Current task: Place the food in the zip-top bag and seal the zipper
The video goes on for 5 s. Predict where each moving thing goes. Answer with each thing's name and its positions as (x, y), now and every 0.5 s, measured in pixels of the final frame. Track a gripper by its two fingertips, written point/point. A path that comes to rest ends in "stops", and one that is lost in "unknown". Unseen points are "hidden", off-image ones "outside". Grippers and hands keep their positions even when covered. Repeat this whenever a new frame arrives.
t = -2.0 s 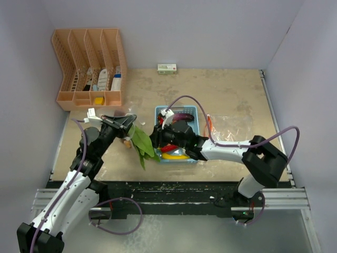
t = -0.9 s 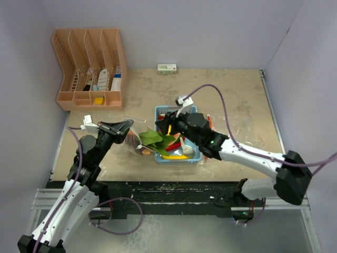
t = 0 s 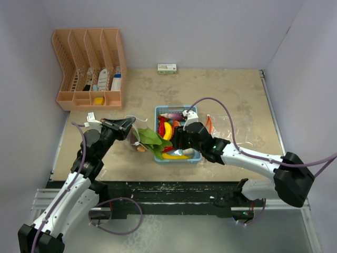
clear dotted zip-top bag: (136, 135) (134, 132) (132, 130) (131, 128) (132, 126) (134, 125) (137, 124) (134, 125) (124, 132) (131, 132) (137, 133)
green leafy vegetable: (151, 140) (146, 141) (140, 144) (138, 143) (140, 140) (140, 137) (139, 131) (134, 129) (126, 137) (131, 138) (136, 140)
orange papaya slice: (132, 137) hidden hidden hidden hidden hidden hidden (139, 124) (122, 131) (132, 130) (140, 130)
small brown round food: (141, 149) (135, 147) (129, 146) (127, 144) (129, 143) (134, 139) (144, 132) (148, 131) (140, 140) hidden hidden
robot's left gripper: (134, 117)/(134, 117) (134, 115)/(134, 115) (134, 115)/(134, 115) (134, 114)/(134, 114) (134, 114)/(134, 114) (134, 114)/(134, 114) (133, 115)/(133, 115) (109, 116)/(109, 116) (126, 116)/(126, 116) (129, 124)/(129, 124) (127, 124)/(127, 124)
robot's right gripper: (170, 141)/(178, 138) (159, 141)/(166, 138) (147, 138)/(153, 135) (144, 145)/(151, 142) (149, 140)/(155, 137) (144, 142)/(151, 139) (145, 133)/(145, 133) (138, 99)/(138, 99) (133, 120)/(133, 120) (139, 117)/(139, 117) (146, 121)/(147, 120)

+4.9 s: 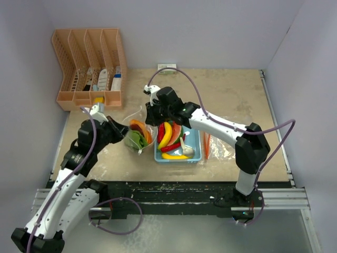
clear dotted zip-top bag: (137, 133) (135, 135) (134, 138) (134, 138) (133, 138) (130, 140) (128, 141) (128, 140) stops
green leafy vegetable: (136, 140) (133, 141) (131, 143) (132, 143) (130, 143) (128, 145) (125, 146) (126, 147) stops
purple eggplant: hidden hidden (177, 117) (177, 117) (177, 117) hidden hidden hidden (178, 138) (180, 137) (182, 135)
white garlic bulb: (187, 150) (187, 150) (187, 150) (187, 150) (187, 150) (181, 147) (174, 145) (171, 145) (170, 145) (172, 146) (174, 146)
light blue basket: (177, 134) (177, 134) (177, 134) (177, 134) (177, 134) (173, 131) (168, 127) stops
orange papaya slice: (141, 130) (138, 132) (136, 135) (137, 136) (137, 137) (133, 138) stops
small brown round food: hidden hidden hidden (136, 155) (133, 156) (129, 157) (127, 158) (130, 158) (131, 158) stops
yellow banana: (166, 135) (166, 135) (166, 135) (166, 135) (166, 135) (162, 132) (158, 128) (158, 127) (158, 126) (158, 126) (161, 126)
watermelon slice: (175, 134) (175, 134) (175, 134) (175, 134) (175, 134) (172, 131) (169, 129) stops
slender red chili pepper: (173, 146) (173, 146) (173, 146) (173, 146) (173, 146) (169, 142) (166, 139) stops
long yellow pepper: (175, 157) (175, 157) (175, 157) (175, 157) (175, 157) (166, 151) (157, 146) stops
thick red pepper: (161, 129) (161, 129) (161, 129) (161, 129) (161, 129) (159, 124) (158, 119) (159, 118) (159, 117) (159, 117) (162, 117)
robot's left gripper: (129, 127)/(129, 127) (124, 120)/(124, 120) (127, 125)/(127, 125) (126, 124)/(126, 124) (126, 124)/(126, 124) (126, 125)/(126, 125) (124, 126)/(124, 126) stops
robot's right gripper: (146, 122)/(147, 121) (144, 114)/(152, 109) (160, 103)/(172, 98) (169, 115)/(181, 112) (174, 117)/(186, 112) (175, 119)/(185, 112) (178, 115)/(179, 114) (172, 110)/(173, 110) (165, 130)/(167, 129) (169, 121)/(180, 118) (177, 132)/(188, 129)

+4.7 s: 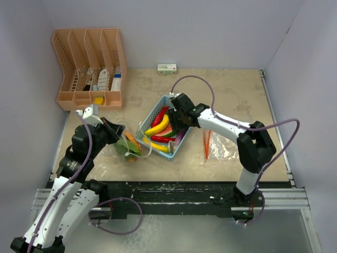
clear dotted zip-top bag: (128, 140) (132, 141) (131, 142) (130, 141) (132, 138) stops
green leafy vegetable: (126, 147) (130, 146) (128, 147) (128, 147) (130, 142) (131, 141) (131, 141) (134, 143) (134, 144) (132, 143) (132, 143)
purple eggplant: (180, 137) (184, 134) (183, 132) (178, 113) (161, 126) (150, 138) (148, 138) (145, 134) (145, 139) (142, 140) (139, 139)
white garlic bulb: (172, 146) (175, 146) (178, 147) stops
light blue basket: (166, 127) (171, 128) (174, 128) stops
orange papaya slice: (131, 140) (134, 139) (133, 140) (133, 140) (135, 136) (136, 135) (137, 134) (138, 136) hidden hidden hidden
small brown round food: (131, 158) (135, 158) (134, 159) (132, 159) (133, 155) (133, 153) (134, 153) (137, 154) (138, 153) (135, 154) (134, 154)
yellow banana: (158, 126) (162, 125) (163, 125) (165, 125) hidden hidden (165, 125) (165, 125) (165, 125) hidden hidden
long yellow pepper: (155, 145) (160, 145) (162, 146) stops
robot's left gripper: (124, 125)/(124, 125) (123, 126)/(123, 126) (122, 127)/(122, 127) (123, 127)/(123, 127) (128, 123)/(128, 123) (129, 122)/(129, 122) (132, 122)/(132, 122) (135, 122)/(135, 122) (136, 123)/(136, 123) (132, 122)/(132, 122) (129, 121)/(129, 121)
robot's right gripper: (173, 128)/(183, 125) (180, 133)/(190, 129) (180, 134)/(187, 131) (174, 108)/(182, 106) (152, 129)/(156, 123) (143, 142)/(147, 137) (140, 136)/(144, 132) (138, 131)/(144, 129) (138, 135)/(151, 128) (151, 142)/(160, 137) (148, 141)/(148, 141)

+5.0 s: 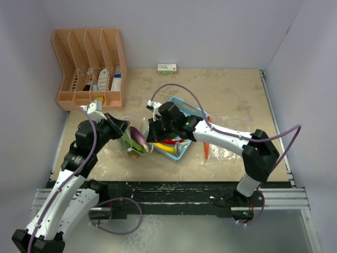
clear dotted zip-top bag: (134, 137) (128, 129) (124, 136) (126, 140) (125, 141) (126, 140) (126, 139) (126, 139) (126, 139) (127, 138) (128, 137)
green leafy vegetable: (132, 143) (129, 138) (123, 143) (123, 147) (122, 148) (123, 147) (124, 147) (124, 147) (124, 146) (125, 144) (126, 143)
purple eggplant: (139, 139) (121, 130) (121, 134) (123, 136) (123, 136) (124, 135) (124, 135) (124, 135) (124, 134) (125, 133) (126, 132)
white garlic bulb: (180, 147) (180, 147) (180, 147) (180, 147) (180, 146) (179, 136) (158, 127) (143, 133) (132, 137) (131, 135) (131, 134)
orange papaya slice: hidden (131, 128) hidden (129, 142) (129, 142) (129, 142) (129, 141) hidden hidden hidden hidden
small brown round food: (134, 154) hidden (137, 146) (130, 156) (128, 158) (129, 157) (129, 156) (130, 156) (130, 156) (132, 154) (133, 153)
robot's left gripper: (129, 121)/(129, 121) (117, 125)/(117, 125) (119, 127)/(119, 127) (118, 127)/(118, 127) (118, 127)/(118, 127) (118, 126)/(118, 126) (119, 126)/(119, 126) (119, 125)/(119, 125) (119, 126)/(119, 126) (119, 125)/(119, 125) (123, 121)/(123, 121)
robot's right gripper: (147, 140)/(147, 140) (135, 117)/(135, 117) (159, 128)/(167, 124) (171, 141)/(179, 139) (175, 145)/(181, 144) (177, 137)/(177, 137) (160, 123)/(160, 123) (140, 138)/(140, 138) (133, 135)/(134, 134) (132, 133)/(141, 124) (133, 147)/(138, 135)

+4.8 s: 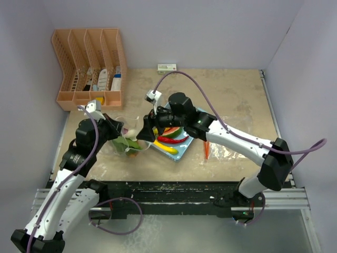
clear dotted zip-top bag: (127, 137) (128, 136) (129, 135) (130, 130) (132, 125) (133, 123) (134, 122) (135, 120) (136, 119) (137, 119) (137, 121)
green leafy vegetable: (126, 143) (126, 142) (126, 141) (128, 137) (130, 133) (131, 129) (132, 124) (133, 120) (134, 118) (135, 117) (136, 120)
purple eggplant: (125, 132) (127, 131) (128, 129) (127, 127) (126, 124) hidden hidden hidden hidden hidden hidden
small brown round food: (133, 153) (133, 152) (133, 151) (133, 146) (133, 140) (136, 136) (139, 132) (142, 128) (143, 125) (145, 123) (147, 121)
robot's left gripper: (122, 122)/(122, 122) (123, 120)/(123, 120) (124, 119)/(124, 119) (124, 120)/(124, 120) (109, 122)/(122, 122) (125, 130)/(129, 131) (115, 123)/(131, 126) (122, 113)/(138, 120) (128, 113)/(135, 117) (130, 111)/(138, 116) (133, 112)/(136, 113)
robot's right gripper: (136, 137)/(143, 126) (131, 152)/(137, 141) (125, 148)/(130, 138) (125, 144)/(125, 144) (127, 128)/(127, 128) (126, 125)/(126, 125) (126, 121)/(126, 121) (124, 112)/(124, 112) stops

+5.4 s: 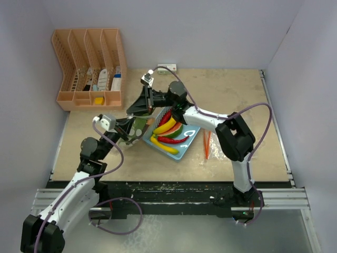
clear dotted zip-top bag: (136, 126) (136, 128) (136, 131) (135, 132) (135, 133) (134, 131) (134, 129) (135, 133) (138, 142) (139, 148) (137, 150)
green leafy vegetable: (137, 125) (138, 127) (138, 129) (138, 131) (137, 132) (137, 129) (138, 123) (139, 126) (140, 137) (139, 144) (138, 147)
purple eggplant: (135, 137) (136, 138) (138, 139) (138, 140) (138, 140) (138, 138) (138, 136) (140, 139) (143, 146) (144, 151) (142, 154)
small brown round food: (150, 122) (151, 124) (152, 127) (151, 128) (151, 129) (150, 127) (149, 125) (151, 125) (155, 127) (157, 128) hidden
robot's left gripper: (135, 116)/(135, 116) (136, 122)/(136, 122) (137, 122)/(137, 122) (137, 123)/(137, 123) (138, 123)/(138, 123) (130, 121)/(138, 127) (125, 120)/(139, 131) (130, 115)/(140, 126) (136, 117)/(143, 127) (145, 124)/(145, 124) (143, 130)/(143, 130)
robot's right gripper: (127, 111)/(127, 113) (141, 95)/(145, 93) (148, 114)/(151, 107) (141, 122)/(143, 115) (139, 124)/(139, 122) (137, 122)/(137, 122) (140, 119)/(140, 119) (140, 122)/(140, 122) (141, 124)/(141, 124) (141, 125)/(141, 125) (143, 129)/(141, 118)

